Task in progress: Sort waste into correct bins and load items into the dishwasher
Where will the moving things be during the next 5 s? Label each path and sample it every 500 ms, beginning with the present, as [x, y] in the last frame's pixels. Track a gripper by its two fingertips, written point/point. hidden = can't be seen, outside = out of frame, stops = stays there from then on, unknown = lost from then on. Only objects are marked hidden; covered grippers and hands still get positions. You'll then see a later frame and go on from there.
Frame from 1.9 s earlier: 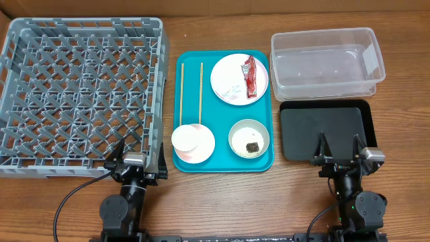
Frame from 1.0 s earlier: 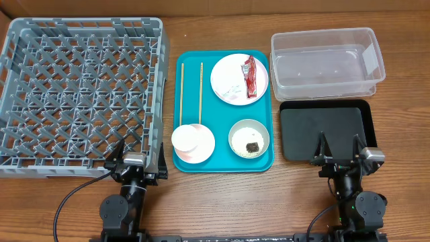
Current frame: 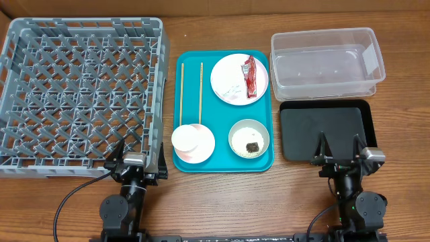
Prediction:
crumpled white napkin: [232, 86] [232, 86] [232, 86] [232, 86] [232, 86] [235, 82] [243, 72] [259, 59] hidden [306, 77] [306, 77]
robot's left gripper: [125, 140]/[161, 144] [130, 133]/[167, 141] [122, 129]/[163, 137] [129, 109]/[167, 113] [136, 88]/[174, 94] [123, 109]/[166, 122] [125, 114]/[167, 125] stops
robot's right gripper: [322, 133]/[355, 136] [312, 135]/[344, 129] [304, 106]/[337, 101] [271, 87]/[296, 88] [229, 83]/[259, 75] [223, 87]/[242, 84] [230, 93]/[230, 93] [268, 54]/[268, 54] [279, 54]/[302, 57] [232, 79]/[250, 74] [248, 84]/[260, 82]

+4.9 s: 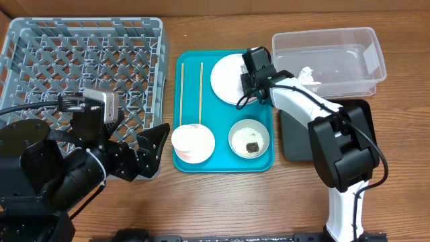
red wrapper: [250, 77] [243, 79] [267, 47] [290, 49] [293, 66] stops
white cup: [185, 138] [185, 138] [185, 138] [185, 138] [185, 138] [185, 138] [192, 132] [210, 117] [218, 101] stops
robot's left gripper: [125, 115]/[167, 126] [125, 115]/[167, 126] [125, 115]/[167, 126] [125, 115]/[167, 126] [125, 115]/[167, 126] [125, 115]/[167, 126] [126, 114]/[168, 125] [128, 101]/[166, 98] [187, 89]/[203, 95] [202, 100]/[209, 106] [207, 103]/[210, 109]
robot's right gripper: [249, 82]/[264, 79] [246, 87]/[249, 86] [263, 58]/[263, 58] [293, 72]/[311, 77] [247, 100]/[267, 99] [198, 135]/[211, 129] [206, 140]/[206, 139] [226, 107]/[226, 107] [228, 97]/[228, 97] [222, 93]/[222, 93] [222, 93]/[222, 91]

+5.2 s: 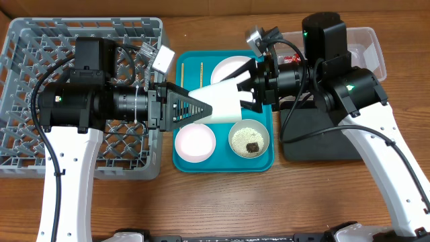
white cup: [216, 103] [134, 113] [65, 134] [69, 132] [77, 134] stops
grey bowl: [249, 138] [249, 138] [249, 138] [249, 138] [249, 138] [249, 138] [249, 138] [250, 138] [258, 135] [284, 123] [311, 116]
white rice: [247, 141] [247, 141] [247, 141] [247, 141] [247, 141] [247, 141] [247, 141] [248, 141] [257, 138] [288, 126] [317, 136]
brown food piece: [253, 147] [253, 147] [253, 147] [253, 147] [253, 147] [253, 147] [253, 147] [253, 147] [260, 142] [286, 128] hidden
robot's left gripper: [207, 103]/[211, 109] [135, 113]/[152, 105] [51, 148]/[68, 128] [57, 142]/[71, 124] [65, 150]/[86, 121] [73, 113]/[100, 94] [77, 130]/[115, 115] [96, 130]/[135, 123] stops
robot's right gripper: [222, 97]/[222, 84] [235, 100]/[249, 91] [236, 104]/[252, 95] [236, 104]/[252, 95] [232, 107]/[255, 94] [235, 102]/[257, 97] [223, 130]/[236, 129] [230, 142]/[232, 142] [237, 131]/[237, 131] [273, 110]/[273, 110] [311, 106]/[311, 106]

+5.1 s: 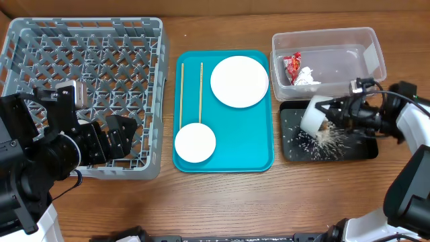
grey bowl: [316, 115] [314, 110] [312, 114] [311, 118] [296, 119] [263, 128] [247, 137] stops
wooden chopstick: [201, 96] [201, 96] [201, 96] [201, 96] [201, 96] [201, 96] [201, 96] [201, 96] [201, 96] [198, 92] [175, 76]
robot's left gripper: [96, 130]/[135, 123] [96, 130]/[135, 123] [96, 130]/[135, 124] [96, 130]/[135, 123] [96, 130]/[135, 124] [96, 130]/[135, 123] [96, 126]/[133, 114] [146, 101]/[179, 100] [188, 91]/[205, 90] [199, 98]/[202, 98] [171, 69]/[171, 69]
robot's right gripper: [315, 107]/[315, 107] [316, 103]/[316, 103] [314, 106]/[314, 106] [313, 105]/[313, 105] [295, 116]/[295, 116] [236, 136]/[237, 136] [232, 142]/[240, 139] [259, 96]/[283, 96] [267, 96]/[290, 99] stops

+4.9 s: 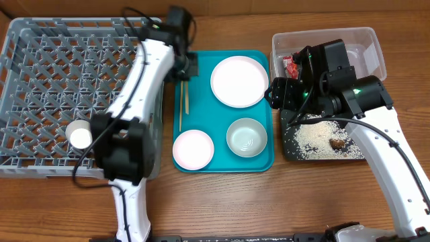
wooden chopstick: [187, 77] [129, 73] [141, 85] [145, 90] stops
wooden chopstick: [181, 97] [181, 97] [181, 97] [181, 97] [181, 97] [183, 97] [186, 97] [172, 93] [146, 88] [146, 92] [146, 93]
robot's left gripper: [191, 87]/[191, 87] [129, 70]/[130, 70] [141, 82]/[143, 82] [141, 72]/[155, 72] [179, 88]/[190, 89] [180, 96]/[188, 96] [189, 98]/[189, 98] [181, 79]/[181, 79] [137, 78]/[138, 78] [131, 90]/[154, 91] [142, 100]/[183, 101]

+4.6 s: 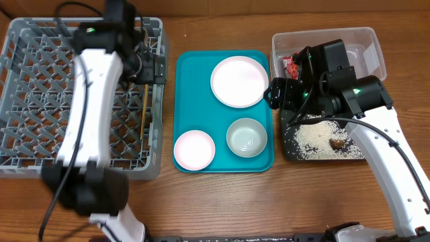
grey bowl: [247, 137] [247, 137] [247, 137] [234, 123] [216, 95] [77, 76] [82, 83] [89, 90] [91, 94] stops
robot's left gripper: [126, 80]/[161, 79] [159, 102]/[198, 104] [209, 117]/[236, 121] [226, 136]/[226, 136] [156, 94]/[156, 94] [68, 94]/[68, 94] [76, 91]/[76, 91] [79, 96]/[80, 96] stops

